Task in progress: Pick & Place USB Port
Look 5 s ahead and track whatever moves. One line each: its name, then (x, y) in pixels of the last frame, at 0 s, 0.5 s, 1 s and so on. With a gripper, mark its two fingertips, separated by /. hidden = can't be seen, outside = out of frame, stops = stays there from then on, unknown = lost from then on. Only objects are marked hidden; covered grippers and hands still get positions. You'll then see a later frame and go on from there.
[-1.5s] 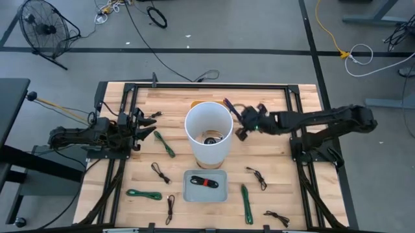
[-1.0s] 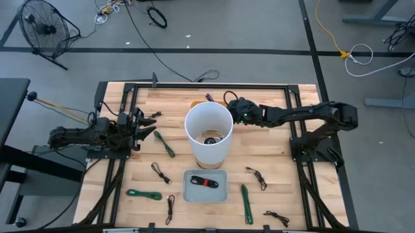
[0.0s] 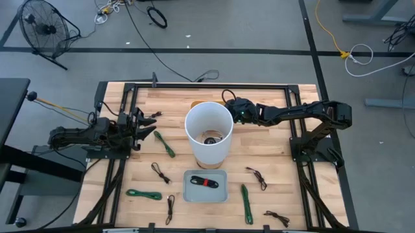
black USB cable: (258, 178) (258, 178) (258, 178) (258, 178) (258, 178) (258, 178) (258, 178) (257, 177) (251, 179) (238, 191) (221, 190)
robot's right gripper: (217, 115)/(219, 113) (225, 130)/(226, 127) (247, 146)/(249, 144) (261, 183)/(263, 181) (261, 182)/(263, 180) (259, 179)/(262, 176) (257, 179)/(261, 175) (259, 177)/(260, 176) (252, 176)/(253, 175) (235, 190)/(235, 189) (219, 194)/(219, 193)

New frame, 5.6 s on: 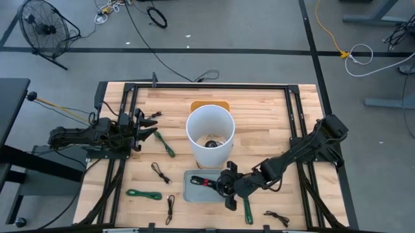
black USB cable: (215, 188) (208, 187) (204, 188) stops
green bundled cable: (247, 205) (247, 205) (247, 205) (247, 205) (247, 205) (247, 205) (247, 205) (247, 204) (248, 203) hidden (268, 144)
robot's right gripper: (214, 187)/(214, 187) (211, 190)/(211, 187) (212, 190)/(213, 185) (222, 188)/(222, 184) (249, 193)/(250, 191) (249, 201)/(252, 196) (248, 202)/(253, 195) (244, 205)/(249, 198) (247, 201)/(249, 197) (254, 178)/(254, 177) (266, 140)/(266, 140)

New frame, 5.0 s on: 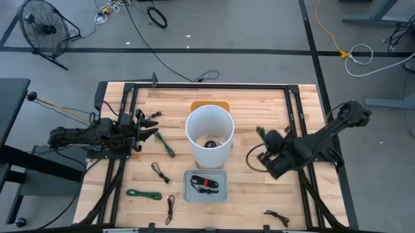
green bundled cable: (268, 144) (268, 109) (241, 98) (224, 104) (221, 109) (220, 110) hidden hidden hidden hidden hidden
robot's right gripper: (266, 140)/(266, 140) (268, 105)/(268, 105) (240, 95)/(240, 95) (222, 102)/(222, 102) (220, 107)/(220, 107) (219, 110)/(220, 108) (219, 110)/(221, 106) (244, 123)/(245, 121) (254, 180)/(253, 177) (266, 218)/(267, 216) (271, 211)/(273, 209)

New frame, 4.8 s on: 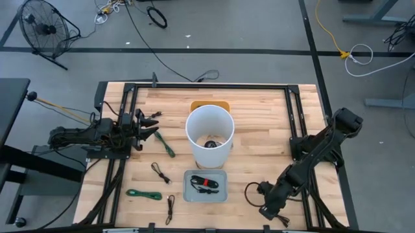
black USB cable: (278, 217) (278, 217) (278, 217) (277, 218) (275, 216) (264, 208) (233, 197) (222, 181) (217, 183) (212, 185) (209, 187)
robot's right gripper: (269, 214)/(271, 213) (275, 210)/(277, 208) (277, 216)/(281, 212) (275, 223)/(279, 218) (278, 219)/(278, 218) (265, 209)/(265, 209) (233, 198)/(233, 198) (222, 181)/(222, 181) (215, 182)/(215, 182) (216, 186)/(215, 183) (215, 186)/(215, 181)

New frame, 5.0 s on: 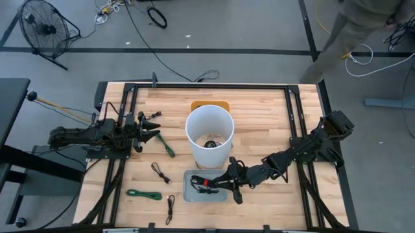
black USB cable: (151, 117) (151, 117) (151, 117) (151, 117) (151, 117) (151, 117) (151, 117) (151, 117) (158, 118) (163, 144) (172, 182)
robot's left gripper: (161, 126)/(160, 131) (161, 126)/(160, 131) (154, 110)/(156, 113) (153, 115)/(156, 119) (152, 113)/(155, 116) (150, 115)/(154, 117) (150, 116)/(155, 120) (152, 119)/(155, 121) (159, 120)/(160, 120) (162, 146)/(162, 146) (172, 185)/(172, 185)
robot's right gripper: (215, 186)/(215, 181) (215, 185)/(215, 180) (221, 198)/(220, 194) (225, 195)/(225, 191) (229, 187)/(229, 185) stops

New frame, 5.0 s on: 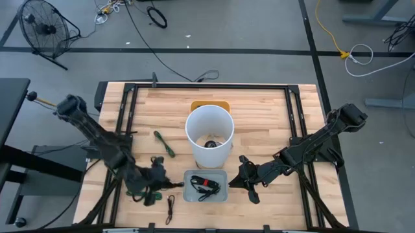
black USB cable: (172, 185) (195, 190) (198, 186) stops
robot's left gripper: (173, 186)/(173, 186) (192, 192)/(192, 192) (198, 189)/(198, 189) (198, 187)/(198, 192) (190, 187)/(189, 192) (164, 147)/(164, 150) (164, 138)/(164, 142) (166, 138)/(165, 145) (167, 139)/(165, 147) (163, 144)/(163, 144) (161, 137)/(161, 137)

